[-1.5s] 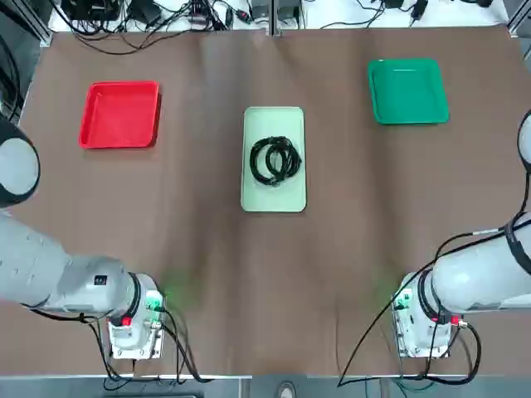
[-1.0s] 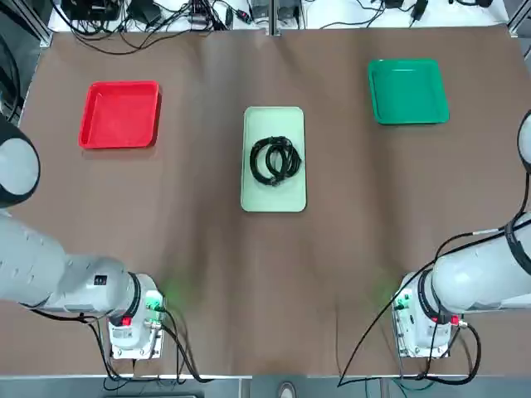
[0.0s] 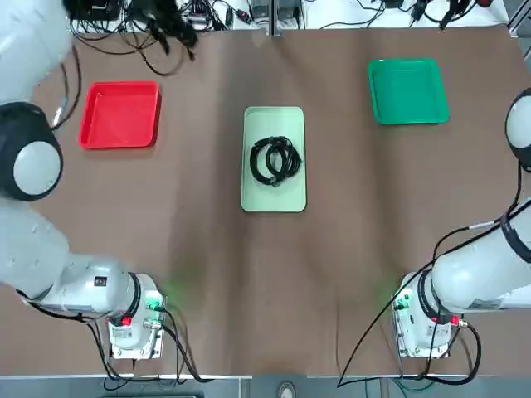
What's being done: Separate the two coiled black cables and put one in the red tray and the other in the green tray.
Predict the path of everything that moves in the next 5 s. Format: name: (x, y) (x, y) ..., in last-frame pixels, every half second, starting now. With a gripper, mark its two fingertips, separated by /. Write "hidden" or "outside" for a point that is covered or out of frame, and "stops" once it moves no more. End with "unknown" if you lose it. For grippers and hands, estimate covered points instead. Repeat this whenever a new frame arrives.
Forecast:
large coiled black cable: (273, 161) (273, 161) (273, 161) (273, 161) (273, 161) (273, 155) (271, 147) (271, 137) (275, 109) (284, 86) (290, 86)
small coiled black cable: (283, 160) (283, 160) (283, 160) (283, 160) (283, 160) (283, 153) (282, 144) (283, 134) (287, 104) (299, 83) (305, 82)
left gripper: (168, 55)/(193, 60) (207, 95)/(229, 99) (245, 134)/(264, 138) (248, 144)/(261, 146) (252, 153)/(259, 153) (254, 149)/(258, 149) (252, 139)/(256, 139) (251, 126)/(256, 126) (253, 99)/(257, 98) (261, 82)/(266, 79) (268, 83)/(273, 79)
right gripper: (417, 18)/(441, 29) (401, 38)/(419, 54) (385, 58)/(396, 79) (381, 63)/(390, 86) (377, 67)/(384, 93) (363, 66)/(369, 93) (362, 67)/(368, 94) (359, 74)/(363, 97) (346, 85)/(346, 104) (332, 80)/(329, 100) (329, 72)/(329, 95)

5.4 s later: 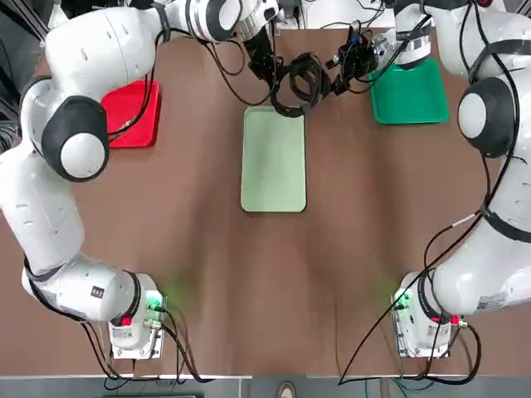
large coiled black cable: (295, 85) (296, 84) (296, 83) (292, 81) (285, 79) (279, 77) (219, 68) (167, 65) (130, 81) (118, 101) (120, 112)
small coiled black cable: (310, 82) (311, 81) (311, 79) (320, 78) (335, 76) (349, 75) (384, 83) (406, 90) (412, 94) (412, 97) (411, 100)
left gripper: (273, 83)/(278, 79) (273, 83)/(278, 78) (274, 82)/(279, 78) (270, 81)/(275, 77) (263, 79)/(268, 75) (256, 77)/(261, 74) (197, 71)/(202, 67) (145, 71)/(150, 67) (109, 86)/(113, 81) (98, 106)/(102, 101) (93, 99)/(108, 89)
right gripper: (327, 66)/(329, 91) (327, 68)/(329, 86) (327, 70)/(329, 81) (335, 69)/(337, 76) (349, 66)/(352, 72) (363, 63)/(367, 68) (398, 72)/(401, 76) (419, 79)/(422, 83) (425, 83)/(429, 87) (424, 85)/(428, 89) outside

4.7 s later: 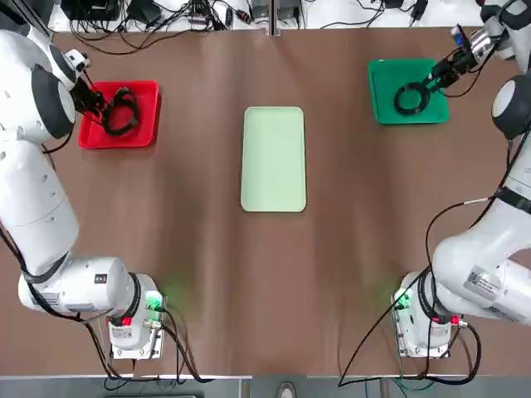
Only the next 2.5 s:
left gripper: (99, 119)/(108, 106) (89, 85)/(107, 78) (83, 55)/(109, 51) (90, 39)/(116, 35) outside outside

